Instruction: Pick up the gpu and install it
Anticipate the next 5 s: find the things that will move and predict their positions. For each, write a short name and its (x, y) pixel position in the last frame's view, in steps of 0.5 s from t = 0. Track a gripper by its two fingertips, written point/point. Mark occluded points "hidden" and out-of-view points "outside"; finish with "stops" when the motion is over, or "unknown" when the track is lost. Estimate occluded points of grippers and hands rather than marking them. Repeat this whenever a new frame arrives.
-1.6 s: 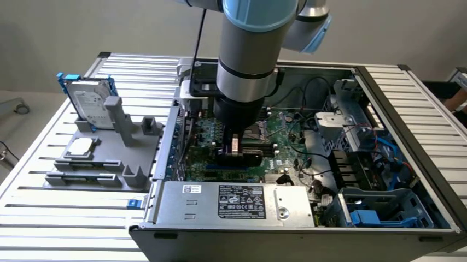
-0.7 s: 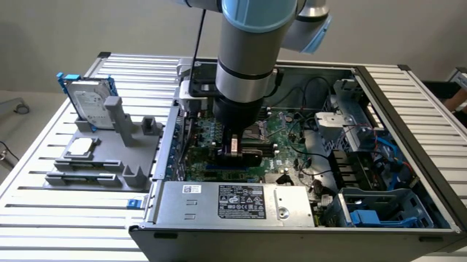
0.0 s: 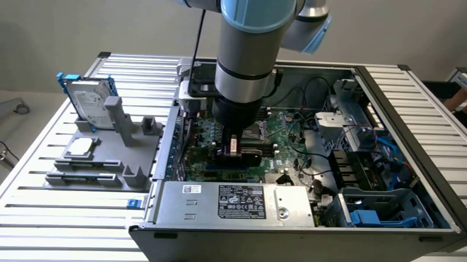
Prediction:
gripper: (226, 152)/(226, 159) (225, 152)/(225, 159) (225, 152)/(225, 159) (225, 153)/(225, 159) (224, 153)/(224, 160) (224, 153)/(224, 160) (224, 153)/(224, 160) (224, 153)/(224, 160) (224, 153)/(224, 160) (224, 149)/(224, 162) (224, 142)/(225, 162)

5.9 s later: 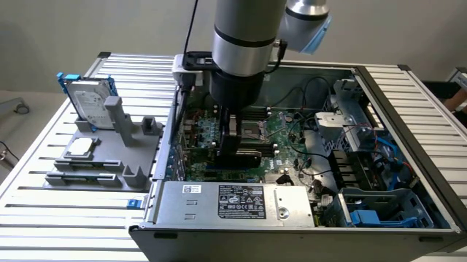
gripper: (225, 129)/(225, 152) (225, 123)/(225, 145) (225, 116)/(226, 139) (225, 111)/(226, 134) (225, 114)/(226, 130) (225, 118)/(225, 127) (225, 122)/(225, 122) (225, 123)/(225, 123) (224, 127)/(224, 127) (224, 130)/(224, 130) (222, 133)/(222, 134)

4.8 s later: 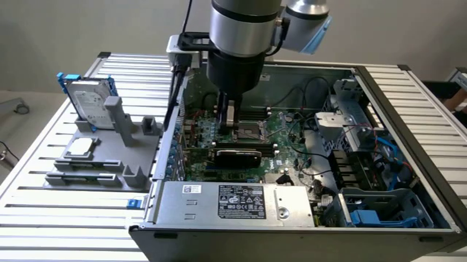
gripper: (223, 132)/(223, 132) (221, 135)/(221, 135) (219, 138)/(219, 138) (218, 140)/(218, 141) (217, 143)/(217, 143) (217, 146)/(217, 146) stops

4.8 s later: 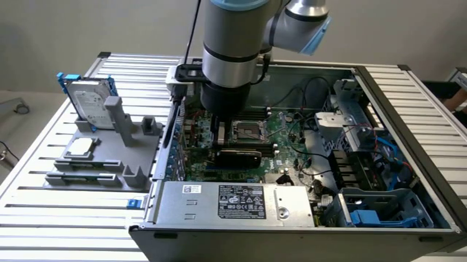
gripper: (217, 147)/(217, 147) (216, 148)/(216, 148) (216, 147)/(216, 147) (215, 146)/(215, 146) (213, 144)/(213, 144) (209, 143)/(209, 144) (205, 143)/(204, 143) (201, 142)/(201, 142) (197, 142)/(197, 142) (196, 142)/(196, 142) (192, 142)/(191, 143)

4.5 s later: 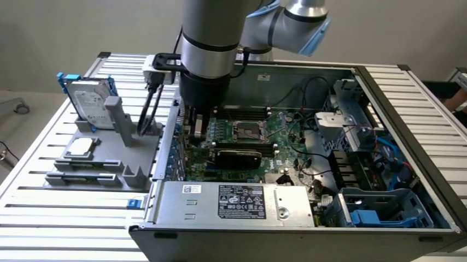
gripper: (196, 142)/(196, 142) (192, 142)/(191, 143) (190, 141)/(190, 141) (189, 139)/(189, 139) stops

